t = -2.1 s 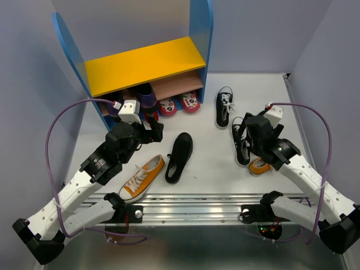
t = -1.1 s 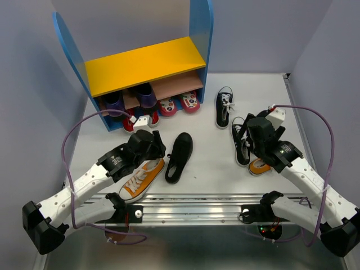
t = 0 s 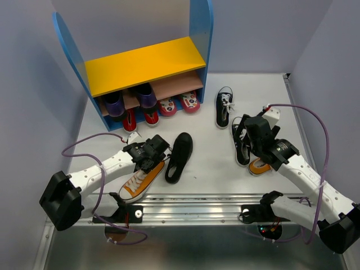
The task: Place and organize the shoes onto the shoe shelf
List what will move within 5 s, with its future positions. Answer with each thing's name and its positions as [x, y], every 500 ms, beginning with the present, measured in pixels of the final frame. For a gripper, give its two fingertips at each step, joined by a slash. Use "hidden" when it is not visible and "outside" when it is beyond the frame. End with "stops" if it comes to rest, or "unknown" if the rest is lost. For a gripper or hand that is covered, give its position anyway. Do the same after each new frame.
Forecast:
orange sneaker with white laces: [142, 178] [142, 178] [142, 177] [143, 170] [149, 166] [152, 167] [152, 167] [152, 167] [151, 164] [154, 156] [156, 159]
all-black shoe: [179, 157] [179, 157] [179, 158] [180, 158] [185, 160] stops
robot's left gripper: [151, 165]/[160, 157] [154, 161]/[163, 152] [161, 157]/[165, 154] [173, 156]/[173, 156] [177, 159]/[180, 160] [175, 151]/[187, 148] [165, 163]/[176, 154] [163, 161]/[171, 153] [170, 159]/[170, 159] [164, 168]/[164, 168] [156, 169]/[170, 168]

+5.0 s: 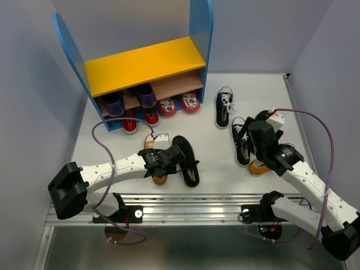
orange sneaker with white laces: [156, 159] [156, 159] [156, 159] [157, 159] [159, 160] [178, 136] [179, 117] [176, 100] [171, 91] [170, 85] [169, 82]
robot's left gripper: [156, 169]/[170, 168] [158, 169]/[168, 167] [160, 173]/[167, 171] [166, 170]/[166, 170] [169, 170]/[169, 170] [188, 149]/[188, 149] [190, 130]/[190, 130] [187, 112]/[187, 112] [182, 105]/[182, 105] [179, 100]/[179, 100] [179, 95]/[179, 95]
robot's right gripper: [241, 131]/[260, 139] [241, 132]/[260, 139] [240, 132]/[259, 140] [235, 132]/[255, 139] [237, 130]/[256, 137] [237, 128]/[257, 135] [246, 125]/[266, 133] [248, 125]/[268, 134] [251, 124]/[271, 133] [252, 125]/[272, 134] [256, 128]/[276, 137]

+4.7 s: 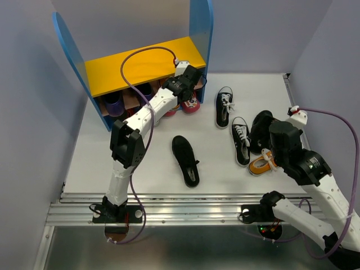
orange sneaker with white laces: [271, 160] [271, 160] [271, 160] [271, 160] [271, 160] [271, 160] [271, 160] [271, 158] [270, 138] [246, 134] [213, 144]
robot's left gripper: [179, 97]/[179, 97] [177, 92]/[177, 92] [176, 89]/[180, 89] [173, 90]/[182, 90] [177, 87]/[189, 88] [190, 103]/[202, 105] [189, 111]/[201, 114] [188, 115]/[200, 118] [182, 110]/[194, 112] [167, 107]/[179, 106] [160, 110]/[172, 108]
robot's right gripper: [254, 126]/[274, 136] [257, 128]/[277, 138] [258, 129]/[278, 140] [253, 132]/[273, 141] [251, 142]/[267, 152] [254, 150]/[268, 163] [253, 152]/[262, 161] [254, 161]/[255, 162] [262, 140]/[262, 140] [214, 147]/[214, 147] [209, 159]/[209, 159]

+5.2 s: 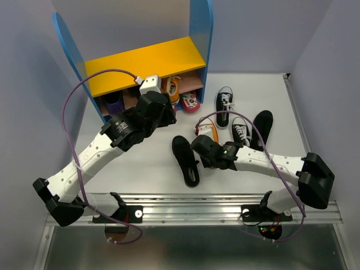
orange sneaker with white laces: [209, 143] [208, 145] [208, 145] [208, 145] [208, 145] [208, 145] [208, 145] [207, 146] [202, 137] [199, 115] [192, 101]
robot's left gripper: [164, 114]/[175, 113] [166, 124]/[176, 123] [193, 145]/[202, 144] [205, 158]/[214, 157] [207, 160]/[214, 158] [207, 158]/[216, 156] [212, 160]/[214, 159] [208, 160]/[208, 160] [200, 152]/[200, 152] [198, 127]/[198, 127] [190, 113]/[190, 113]
robot's right gripper: [206, 158]/[206, 158] [200, 150]/[219, 145] [236, 121]/[258, 126] [240, 123]/[262, 129] [240, 124]/[262, 130] [240, 124]/[262, 130] [241, 124]/[263, 130] [242, 124]/[263, 130] [244, 124]/[266, 130] stops

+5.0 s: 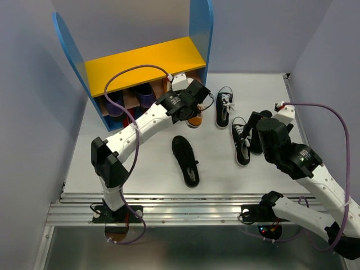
orange sneaker with white laces: [192, 101] [190, 88] [190, 85] [189, 79] [188, 75] stops
robot's left gripper: [190, 112]/[190, 112] [185, 99]/[185, 99] [184, 96]/[184, 96] [182, 89]/[182, 89] [184, 83]/[184, 83] [185, 85]/[186, 84] [183, 84]/[192, 79] [197, 116]/[208, 115] [176, 144]/[187, 142] [169, 139]/[179, 136] [165, 141]/[175, 138]
robot's right gripper: [246, 125]/[267, 132] [245, 125]/[267, 131] [244, 126]/[266, 132] [245, 126]/[266, 133] [247, 128]/[269, 136] [248, 129]/[270, 137] [247, 130]/[268, 138] [244, 134]/[265, 141] [233, 137]/[254, 141] [233, 123]/[242, 126] [226, 115]/[236, 118]

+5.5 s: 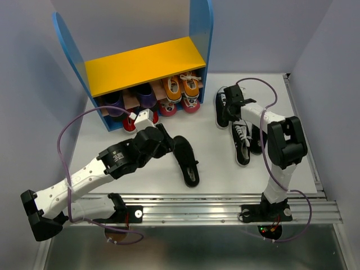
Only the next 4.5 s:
black sneaker with white laces: [223, 107] [211, 127] [202, 138] [199, 141] stops
robot's left gripper: [164, 144]/[174, 141] [167, 146]/[177, 143] [173, 149]/[184, 144] [190, 148]/[199, 145] [194, 156]/[203, 153] [198, 155]/[207, 153] [202, 156]/[207, 154] [193, 158]/[207, 154] [195, 157]/[208, 152] [195, 155]/[207, 151]
robot's right gripper: [227, 119]/[227, 119] [224, 136]/[224, 136] [208, 146]/[214, 146] [224, 127]/[242, 131] [238, 129]/[258, 134] [239, 130]/[259, 135] [238, 132]/[258, 138] stops

